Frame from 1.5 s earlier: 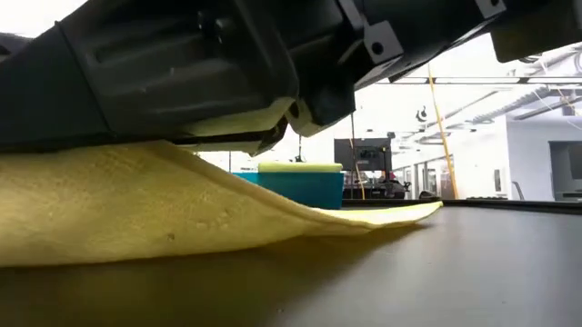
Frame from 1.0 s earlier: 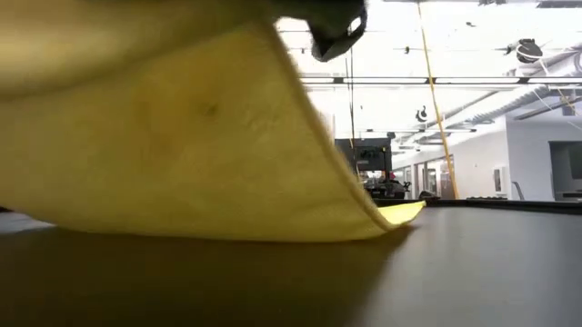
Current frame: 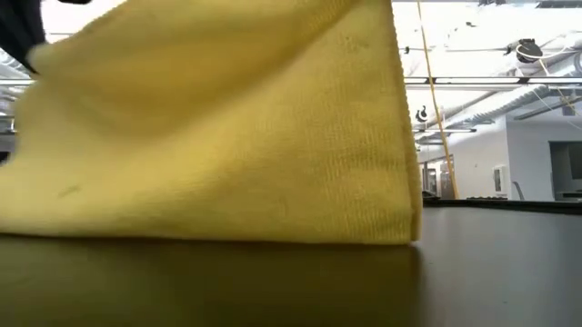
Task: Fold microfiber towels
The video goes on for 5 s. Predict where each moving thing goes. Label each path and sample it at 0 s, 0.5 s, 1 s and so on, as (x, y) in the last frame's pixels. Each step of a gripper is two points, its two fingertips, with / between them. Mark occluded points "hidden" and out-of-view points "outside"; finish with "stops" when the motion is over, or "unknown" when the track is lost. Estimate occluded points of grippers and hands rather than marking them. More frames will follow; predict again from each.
yellow microfiber towel: (223, 132) (232, 154) (241, 177) (250, 200) (245, 206) (239, 213) (238, 214) (238, 214) (238, 214) (238, 214) (247, 214)
left gripper: (35, 74)/(40, 69) (81, 104)/(85, 100) (126, 134)/(131, 131) (172, 164)/(176, 162) (169, 171)/(182, 168) (166, 177)/(188, 174) (177, 164)/(195, 161) (198, 132)/(205, 128) (167, 160)/(177, 156) (128, 190)/(142, 188) (133, 185)/(146, 182)
right gripper: outside outside outside (352, 160)/(352, 153) (346, 162)/(352, 159) (340, 164)/(351, 165) (337, 161)/(350, 165) (315, 160)/(327, 162) (330, 187)/(341, 187) (359, 204)/(369, 204) (378, 207)/(386, 207)

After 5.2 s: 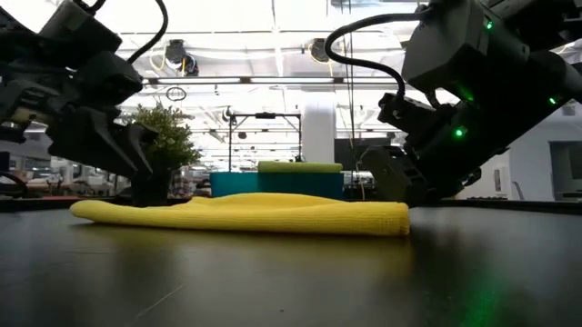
left gripper: (139, 180)/(152, 176) (111, 205)/(131, 202) (94, 216)/(117, 214) (83, 217)/(108, 215) (84, 217)/(108, 215) (93, 208)/(115, 207) (112, 168)/(132, 170) (120, 120)/(144, 125) (126, 103)/(152, 111) (115, 105)/(143, 112) (96, 102)/(128, 113)
right gripper: (385, 208)/(392, 207) (373, 198)/(382, 199) (359, 198)/(369, 198) (344, 203)/(353, 202) (376, 203)/(384, 203) (363, 181)/(370, 181) (347, 161)/(354, 162) (330, 143)/(336, 148) (319, 133)/(324, 138) stops

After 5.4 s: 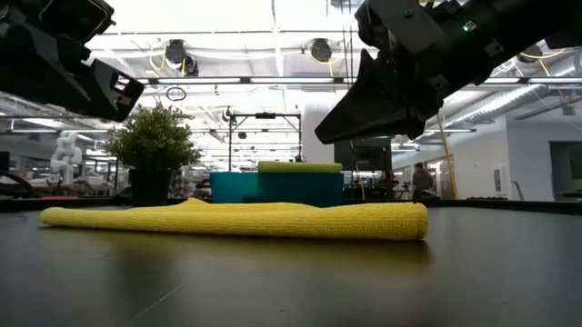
yellow microfiber towel: (249, 220) (249, 220) (249, 220) (251, 220) (264, 219) (279, 218) (278, 218) (278, 218) (278, 218) (265, 221) (215, 224)
left gripper: (96, 109)/(122, 122) (43, 145)/(67, 150) (0, 183)/(19, 181) (13, 216)/(31, 214) (68, 225)/(92, 220) (128, 195)/(137, 189) (156, 147)/(163, 141) (213, 133)/(219, 126) (259, 169)/(266, 162) (217, 217)/(233, 211) (83, 195)/(118, 189)
right gripper: (315, 133)/(322, 141) (315, 151)/(322, 157) (319, 173)/(326, 177) (329, 191)/(335, 194) (326, 185)/(332, 190) (329, 185)/(334, 190) (330, 185)/(336, 189) (330, 182)/(336, 187) (330, 180)/(336, 184) (328, 178)/(333, 183) (315, 158)/(321, 165)

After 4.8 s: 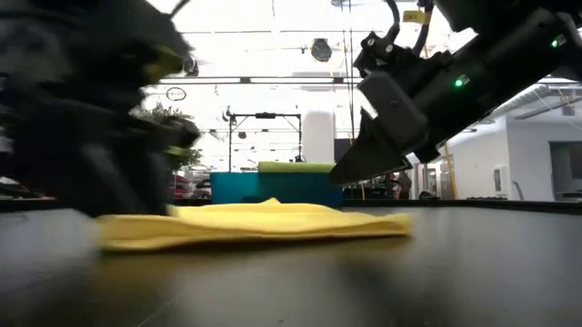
yellow microfiber towel: (246, 224) (169, 223) (169, 223) (168, 223) (166, 222) (169, 216) (171, 202) (186, 204) (198, 180) (197, 184) (196, 187)
left gripper: (138, 224)/(166, 221) (0, 150)/(46, 143) (0, 200)/(61, 179) (0, 233)/(73, 194) (5, 243)/(64, 205) (23, 218)/(51, 193) (56, 167)/(58, 147) (118, 163)/(122, 148) (162, 123)/(165, 111) (166, 131)/(169, 120) (168, 136)/(171, 126)
right gripper: (328, 178)/(334, 183) (296, 128)/(301, 139) (296, 123)/(298, 138) (295, 121)/(297, 137) (291, 140)/(294, 150) (293, 155)/(288, 156) (297, 163)/(281, 155) (298, 168)/(280, 154) (290, 167)/(277, 153) (271, 210)/(277, 171) (264, 234)/(280, 182)

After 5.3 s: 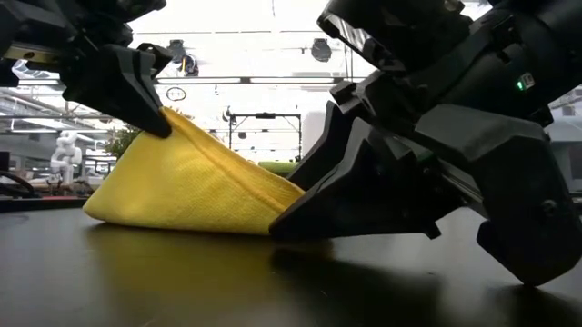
yellow microfiber towel: (196, 187) (193, 187) (148, 170) (121, 167) (133, 174) (154, 181) (173, 198) (174, 206) stops
left gripper: (167, 136)/(170, 126) (127, 137)/(131, 126) outside outside (84, 131)/(87, 124) (118, 148)/(123, 143) (144, 185)/(149, 180) (140, 188)/(150, 183) (131, 184)/(145, 179) (127, 193)/(138, 189) (125, 192)/(135, 188)
right gripper: (270, 231)/(284, 183) (296, 216)/(305, 195) (230, 155)/(237, 142) (189, 121)/(190, 113) (218, 143)/(218, 137) (236, 144)/(236, 138) (257, 177)/(259, 171) (259, 177)/(275, 177) (260, 171)/(283, 175) (269, 185)/(285, 187) (273, 178)/(282, 180)

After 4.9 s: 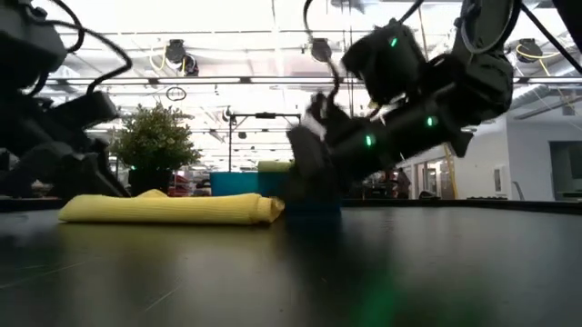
yellow microfiber towel: (171, 209) (171, 209) (171, 209) (171, 209) (171, 209) (173, 209) (178, 205) (188, 193) (190, 188) (195, 186) (199, 183)
left gripper: (123, 202)/(133, 198) (123, 147)/(138, 142) (63, 164)/(95, 155) (59, 205)/(97, 184) (62, 222)/(112, 185) (73, 212)/(117, 180) (78, 210)/(120, 176) (79, 214)/(118, 180) (83, 212)/(119, 181) (95, 209)/(117, 185) (106, 206)/(116, 189)
right gripper: (277, 197)/(287, 197) (247, 96)/(254, 101) (241, 156)/(241, 140) (246, 188)/(245, 161) (242, 222)/(242, 190) (246, 216)/(248, 192) (251, 200)/(256, 190) (235, 167)/(238, 161) (229, 155)/(232, 149) (230, 149)/(233, 142) (231, 143)/(233, 136)

